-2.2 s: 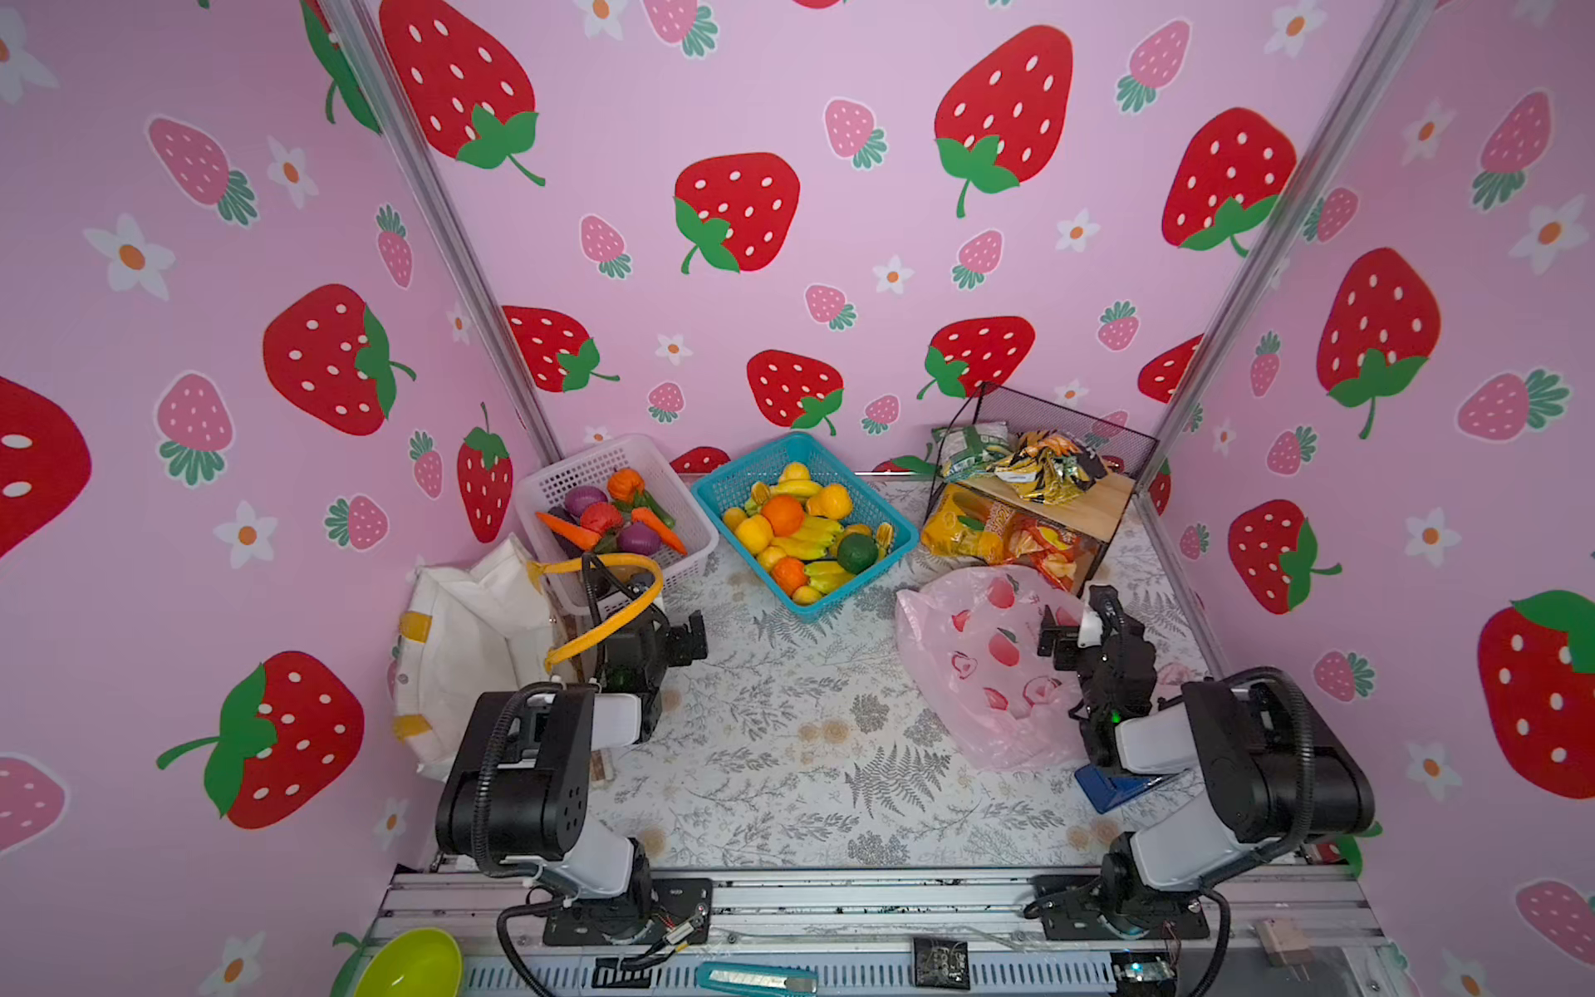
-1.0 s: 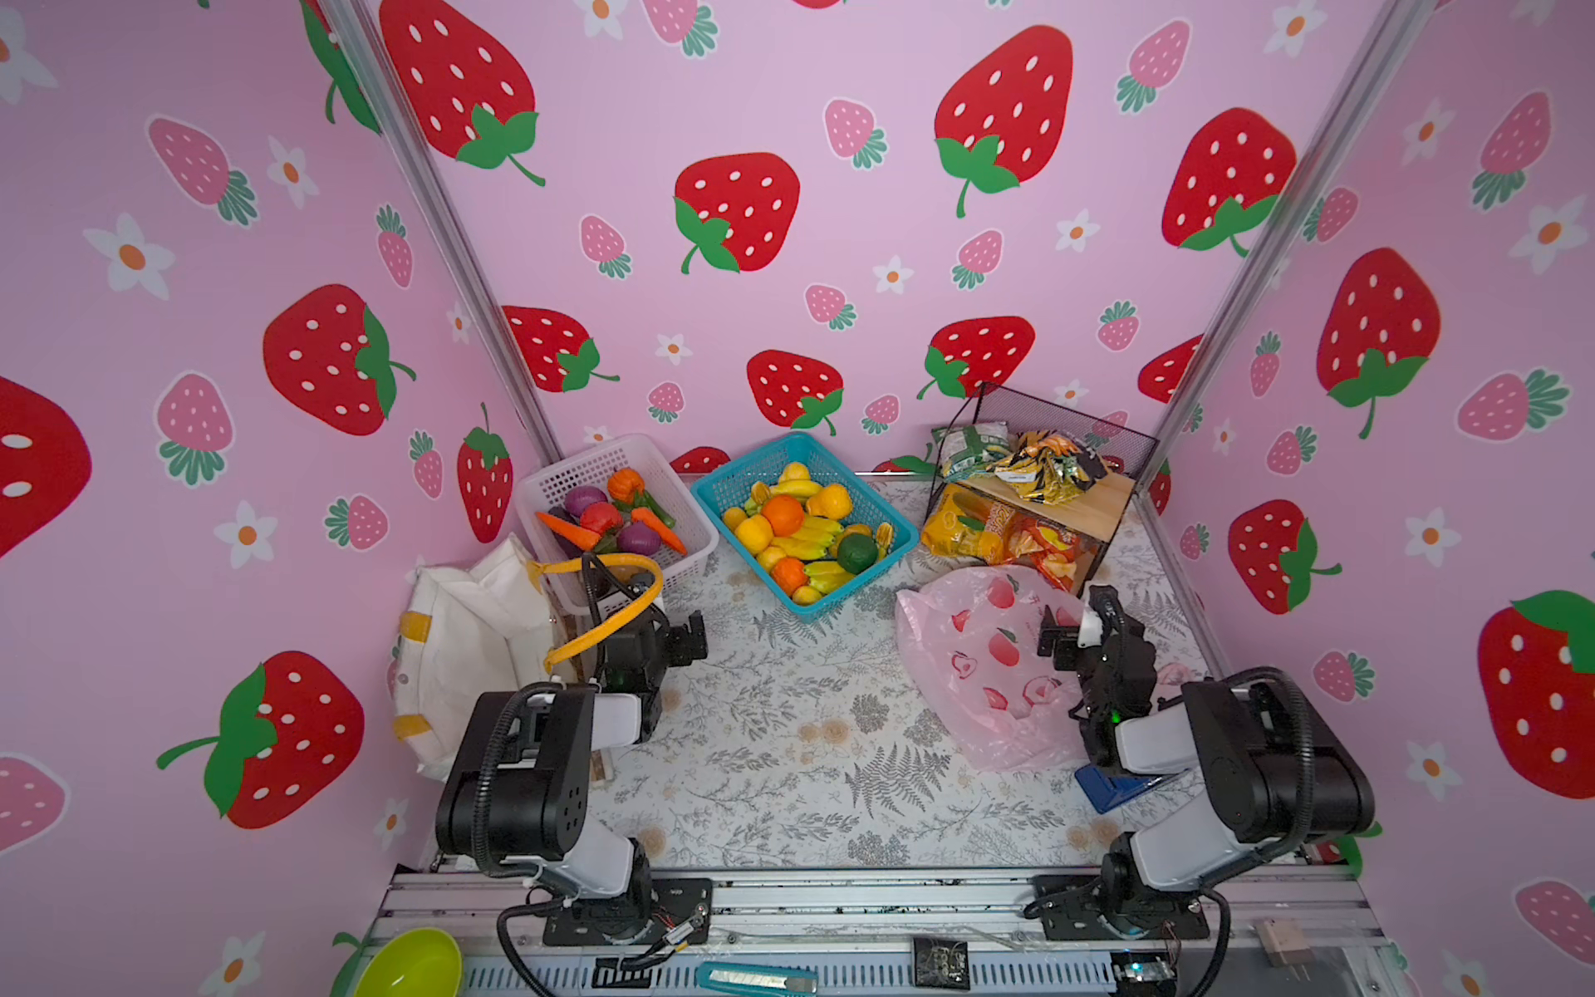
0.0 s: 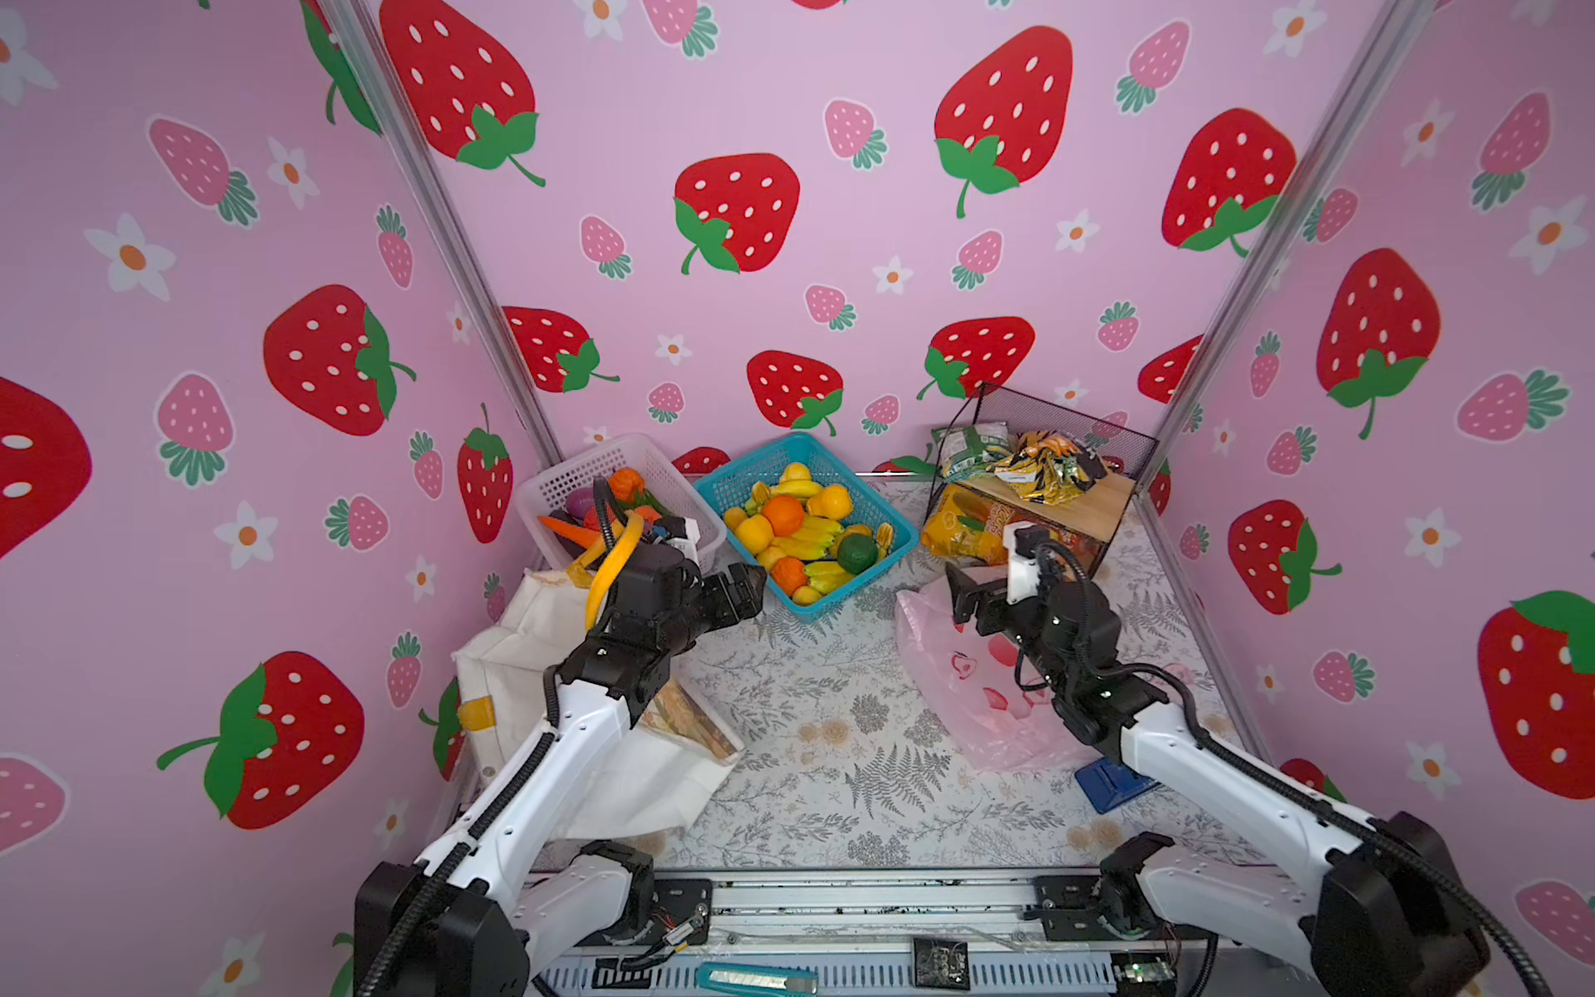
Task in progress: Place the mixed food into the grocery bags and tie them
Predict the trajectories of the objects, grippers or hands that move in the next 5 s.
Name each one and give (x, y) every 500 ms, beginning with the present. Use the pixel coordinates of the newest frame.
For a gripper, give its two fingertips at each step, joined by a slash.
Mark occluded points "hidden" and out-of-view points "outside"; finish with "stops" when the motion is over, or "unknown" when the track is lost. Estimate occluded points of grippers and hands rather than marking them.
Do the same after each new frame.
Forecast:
white tote bag with yellow handles: (588, 705) (623, 678) (631, 673) (645, 670) (658, 670) (658, 670) (663, 671) (680, 672) (696, 670) (712, 670) (729, 671)
robot's left gripper: (715, 586)/(762, 572) (734, 600)/(779, 585) (756, 650)/(802, 637) (794, 688)/(842, 683) (807, 696)/(856, 695) (806, 700)/(855, 701) (821, 706)/(871, 713) (876, 735)/(916, 771) (732, 589)/(792, 603) (598, 675)/(660, 647) (688, 658)/(689, 657)
robot's right gripper: (947, 561)/(1004, 549) (903, 611)/(955, 592) (896, 590)/(949, 570) (875, 586)/(918, 561) (820, 641)/(837, 605) (818, 622)/(830, 588) (800, 561)/(802, 556) (831, 543)/(833, 538) (860, 569)/(862, 565) (881, 570)/(883, 566) (900, 589)/(902, 586)

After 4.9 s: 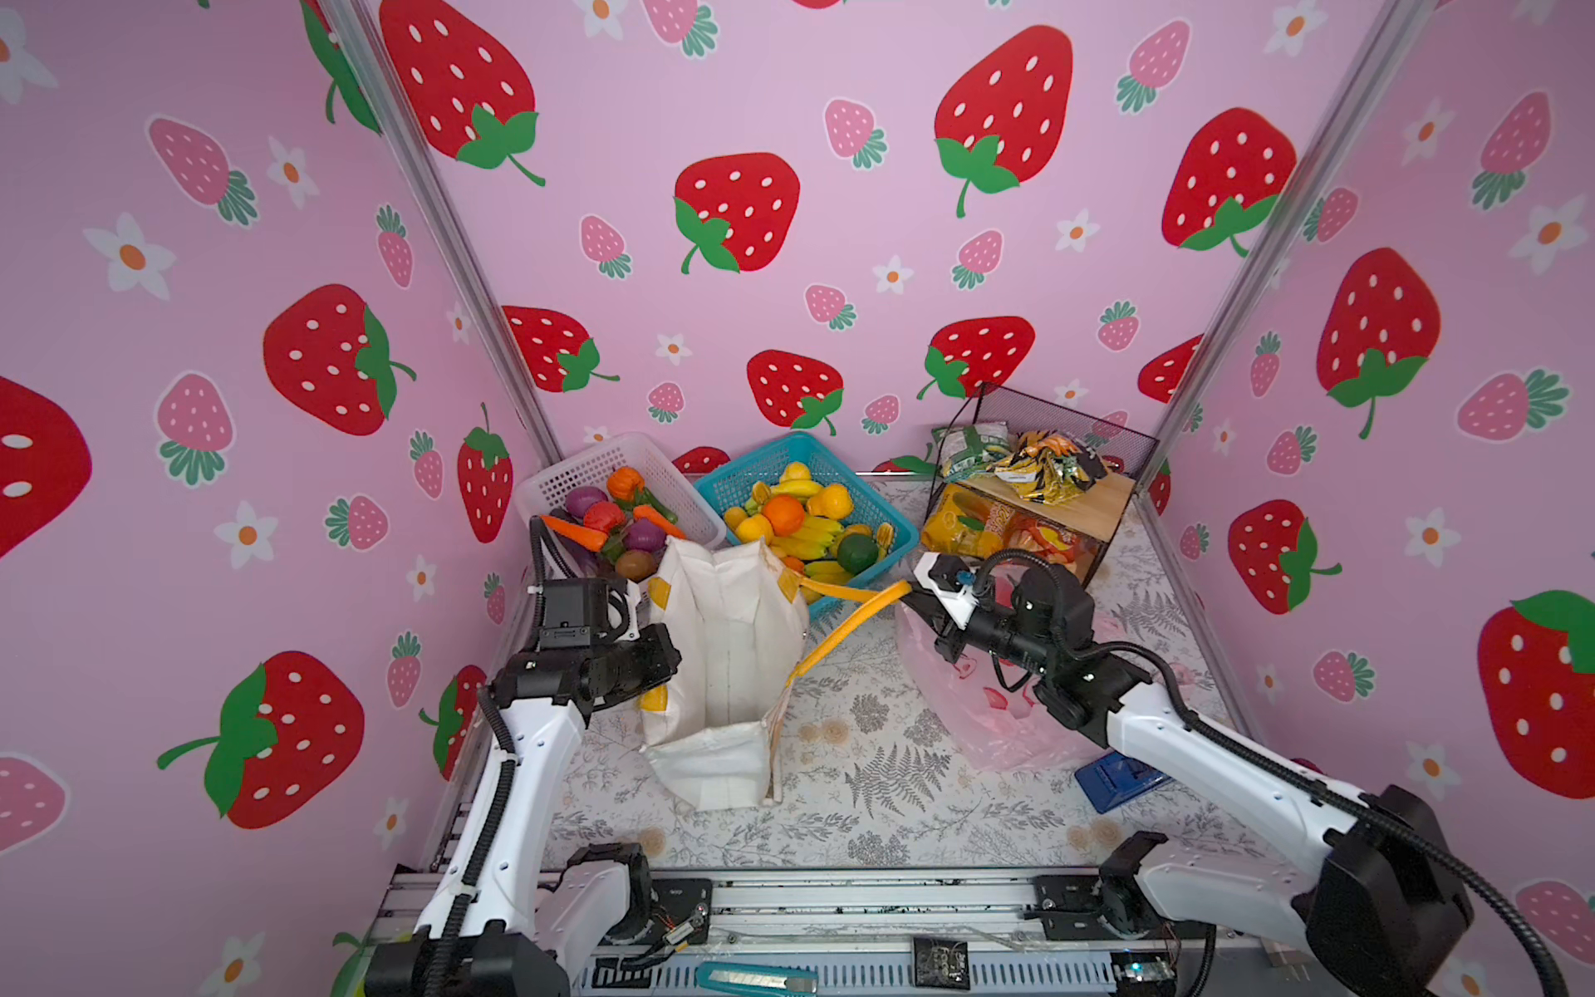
white tote bag with yellow handles: (725, 670) (751, 676) (756, 678) (759, 678) (759, 679) (758, 680) (757, 680) (753, 680) stops
black and yellow snack packet: (1049, 464) (1049, 464) (1049, 464) (1046, 465) (974, 510) (856, 582) (784, 629) (780, 639) (768, 658) (743, 678) (748, 675)
robot's left gripper: (677, 657)/(679, 657) (719, 661)/(721, 660) (728, 662)/(729, 660) (729, 659)/(730, 658) (730, 658)/(731, 657) (731, 658)/(732, 657) (729, 659)/(730, 658) (714, 669)/(722, 663) (703, 670)/(718, 661) (689, 667)/(705, 657) (696, 658)/(697, 657)
robot's right gripper: (894, 590)/(896, 586) (954, 541)/(1010, 515) (1042, 453)/(1111, 444) (1060, 462)/(1092, 456) (1081, 458)/(1081, 458) (872, 566)/(872, 565) (804, 619)/(804, 619) (815, 611)/(815, 611) (790, 627)/(794, 614) (835, 583)/(859, 546) (998, 432)/(1041, 445)

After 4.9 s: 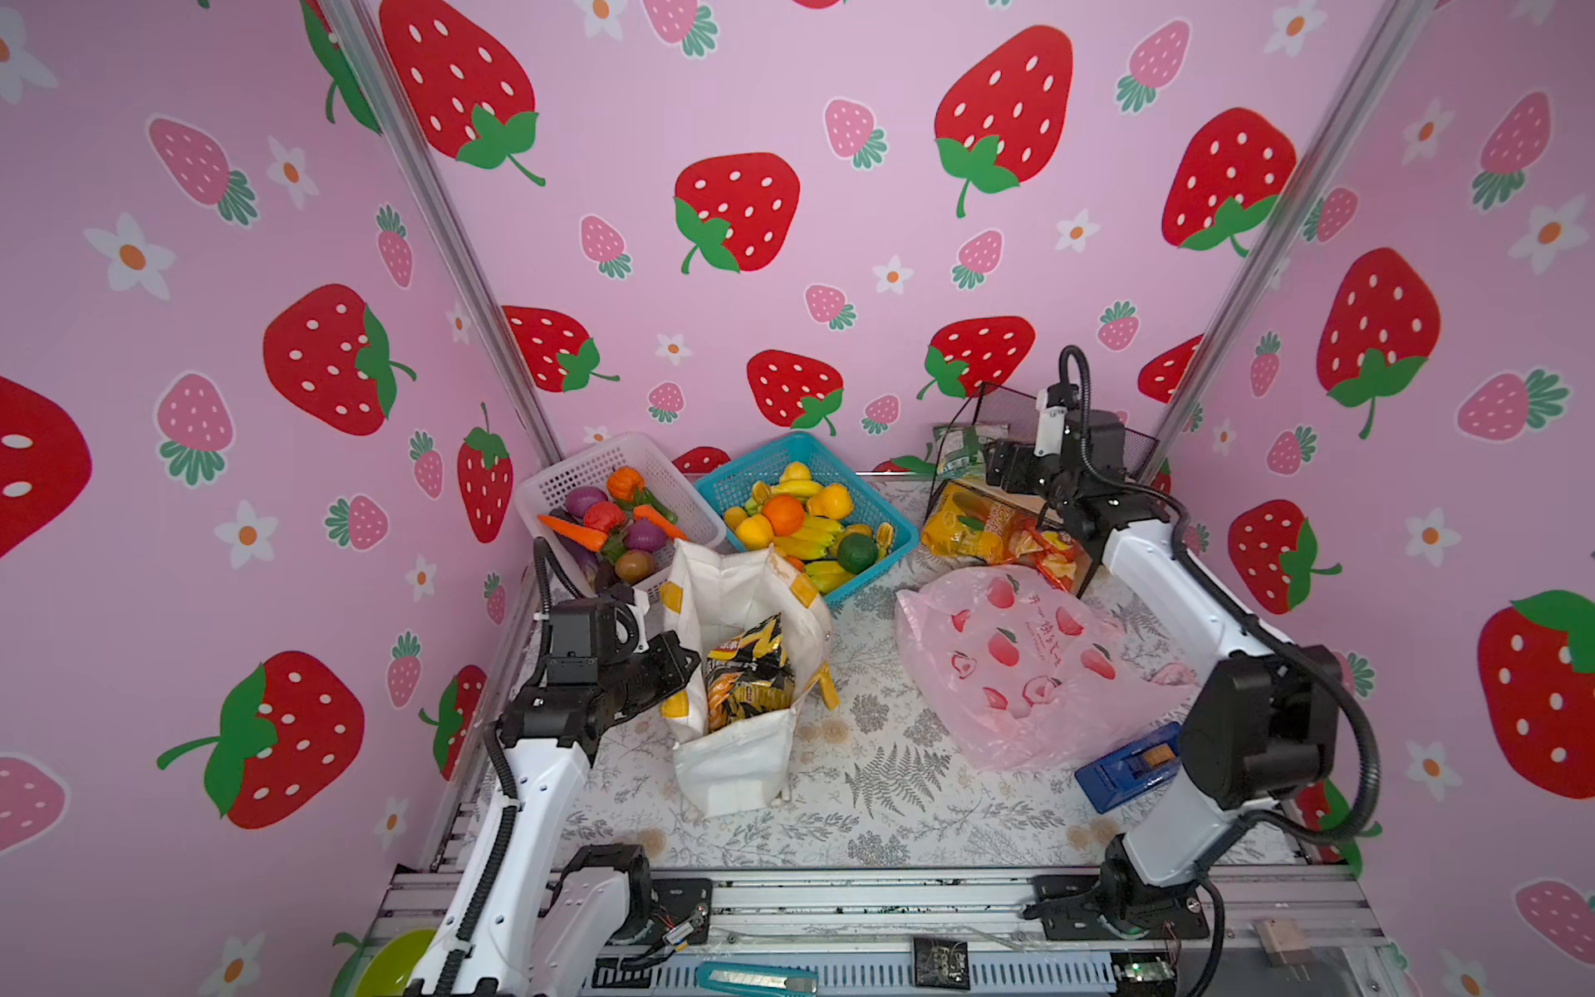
black and yellow snack packet: (748, 675) (748, 675) (749, 675) (752, 674) (750, 678) (750, 682) (750, 683) (751, 683) (754, 685) (743, 689) (714, 699)
green and white snack packet: (972, 451) (972, 451) (979, 457) (969, 511) (780, 623) (762, 643) (761, 641) (766, 642) (775, 646) (769, 652) (741, 663)
robot's left gripper: (696, 658)/(697, 658) (696, 657)/(697, 657) (697, 657)/(698, 657) (704, 656)/(705, 655) (704, 656)/(705, 656) (704, 656)/(704, 656) (703, 656)/(704, 656) (703, 658)/(704, 658) (694, 654)/(694, 654) (645, 658)/(646, 658) (648, 656)/(648, 656)
robot's right gripper: (988, 439)/(1035, 446) (991, 440)/(1015, 456) (1002, 443)/(1002, 443) (966, 489)/(966, 489) (781, 604)/(781, 604) (727, 607)/(736, 600) (807, 593)/(837, 573) (808, 606)/(811, 605) (823, 617)/(824, 617) (816, 590)/(818, 589) (770, 613)/(771, 612)

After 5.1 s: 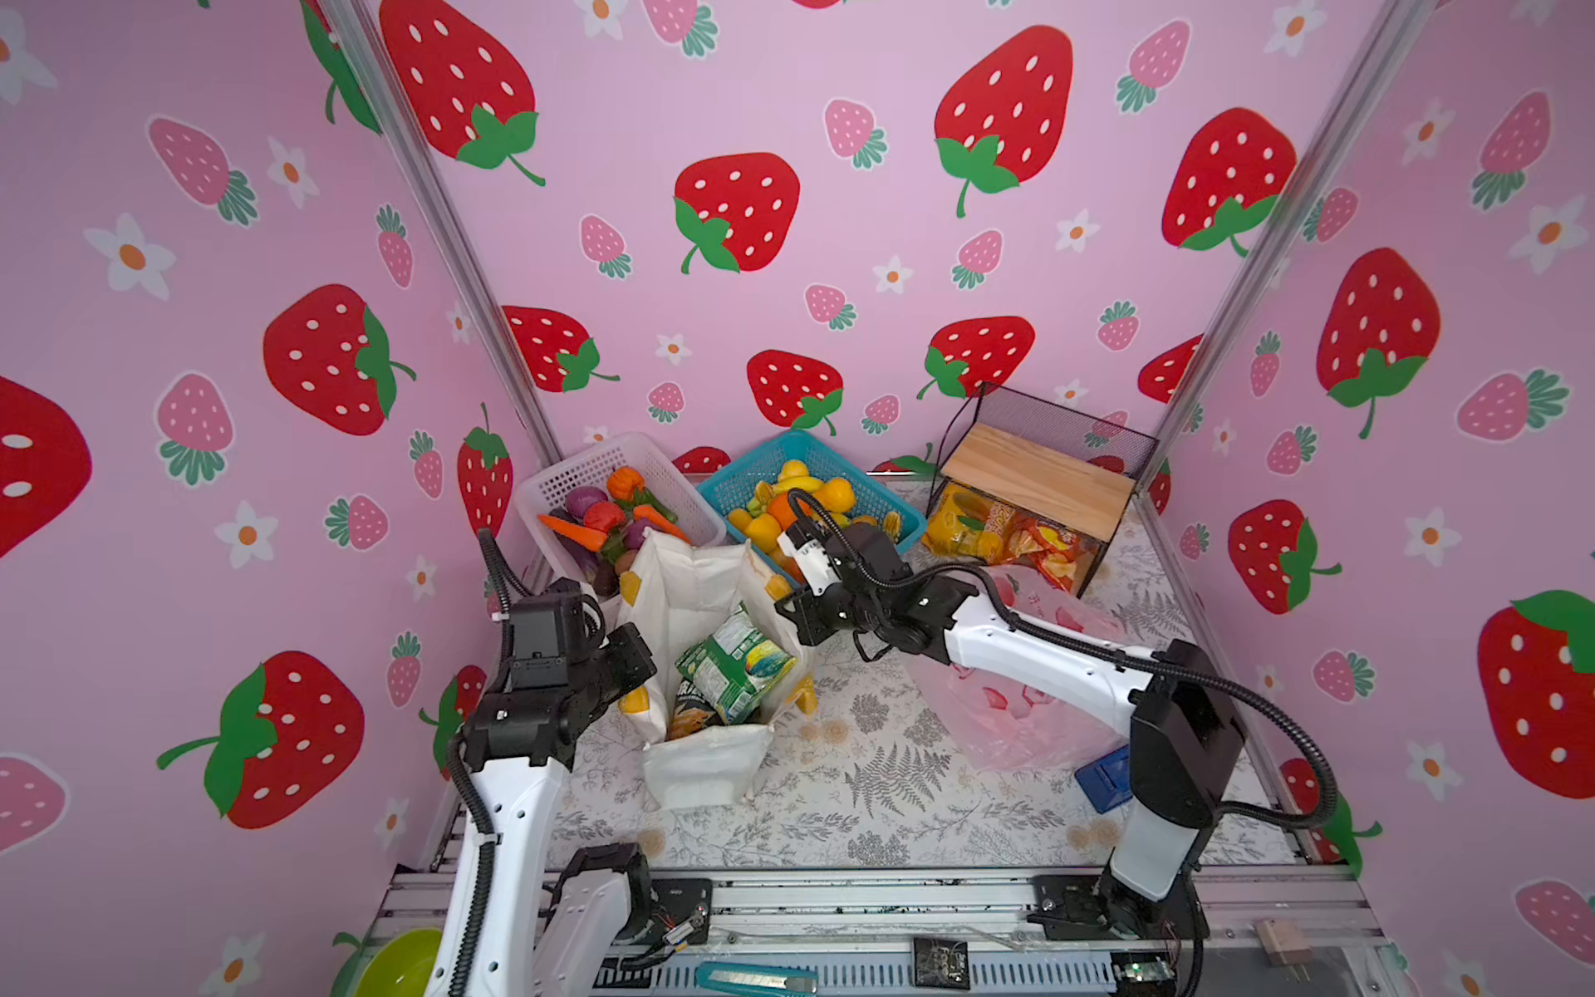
white tote bag with yellow handles: (710, 665) (695, 651) (682, 648) stops
black and yellow snack packet: (708, 700) (713, 673) (689, 666) (685, 668) (685, 668) (685, 668) hidden hidden hidden hidden hidden
pink strawberry plastic bag: (1027, 668) (1027, 668) (1027, 668) (1027, 668) (1027, 668) (989, 598) (960, 648) (997, 658) (986, 674) (974, 690) (953, 677)
robot's left gripper: (643, 650)/(644, 649) (627, 625)/(628, 624) (594, 608)/(612, 588) (569, 576)/(607, 541) (645, 562)/(680, 544) (766, 577)/(803, 579) (829, 600)/(869, 611) (918, 682)/(959, 698) (863, 668)/(911, 688) (808, 650)/(860, 666) (768, 595)/(827, 610)
robot's right gripper: (773, 605)/(775, 604) (738, 586)/(756, 579) (876, 570)/(909, 561) (1042, 600)/(1099, 620) (1071, 627)/(1080, 631) (1004, 551)/(1004, 551) (968, 553)/(968, 553) (938, 552)/(949, 544) (944, 589)/(990, 584) (939, 616)/(939, 616) (949, 608)/(949, 608)

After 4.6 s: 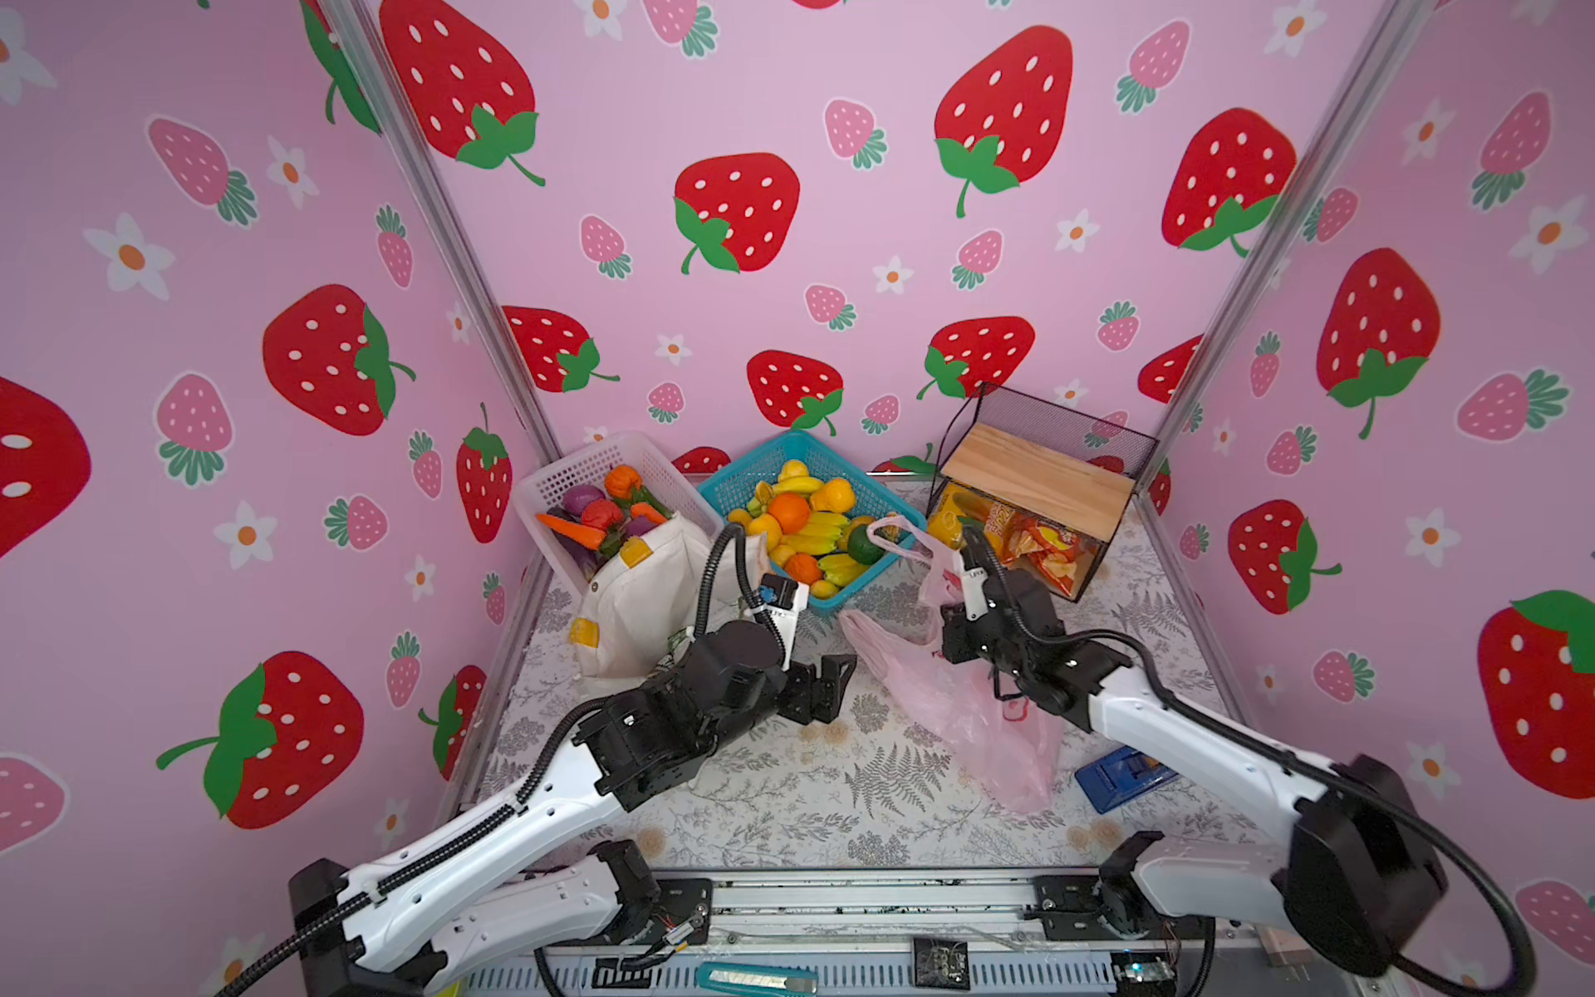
pink strawberry plastic bag: (972, 693) (948, 673) (940, 664) (944, 667) (946, 672) (940, 690) (934, 708) (933, 707) (981, 661) (980, 633) (971, 620)
robot's left gripper: (796, 642)/(853, 659) (763, 588)/(824, 604) (744, 587)/(804, 611) (791, 597)/(808, 607) (834, 597)/(834, 597) (835, 599)/(836, 599) (836, 600)/(836, 600) (834, 601)/(835, 601) (762, 576)/(809, 583) (825, 627)/(862, 629) (878, 623)/(916, 625)
robot's right gripper: (941, 605)/(942, 605) (947, 613)/(947, 613) (947, 619)/(947, 619) (946, 628)/(946, 628) (941, 615)/(986, 593) (875, 667)/(929, 614) (852, 692)/(898, 628) (902, 636)/(912, 629) (994, 595)/(994, 595) (996, 574)/(996, 574) (996, 564)/(996, 564)

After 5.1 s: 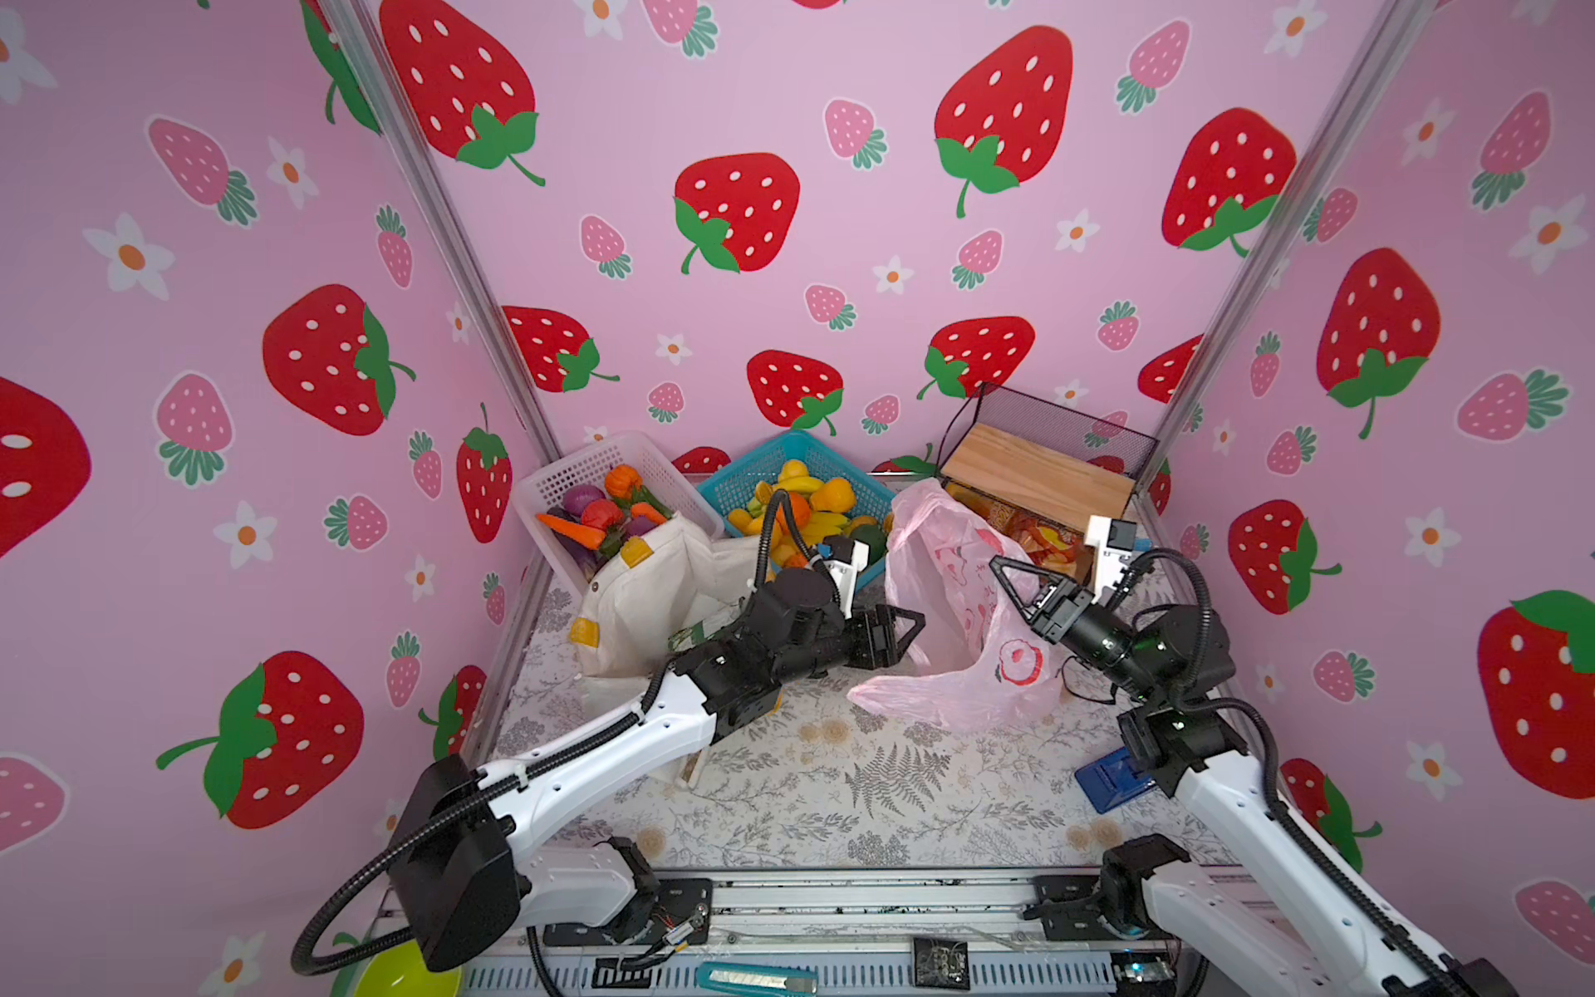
pink strawberry plastic bag: (969, 618) (965, 610) (971, 636) (977, 654) (982, 670) (985, 662) (986, 632) (990, 614) stops
robot's left gripper: (888, 618)/(922, 620) (833, 624)/(838, 625) (846, 624)/(882, 655) (893, 619)/(894, 619) (910, 615)/(911, 615) (887, 589)/(889, 589) (833, 560)/(871, 566) (835, 597)/(873, 599) (761, 591)/(800, 590) (806, 569)/(842, 570) (848, 533)/(886, 538)
robot's right gripper: (990, 566)/(990, 566) (1056, 531)/(1056, 531) (980, 577)/(980, 577) (972, 565)/(984, 564) (940, 598)/(1001, 577) (1015, 588)/(1016, 588) (1025, 579)/(1025, 579) (1043, 547)/(1043, 547) (1022, 555)/(1022, 555) stops

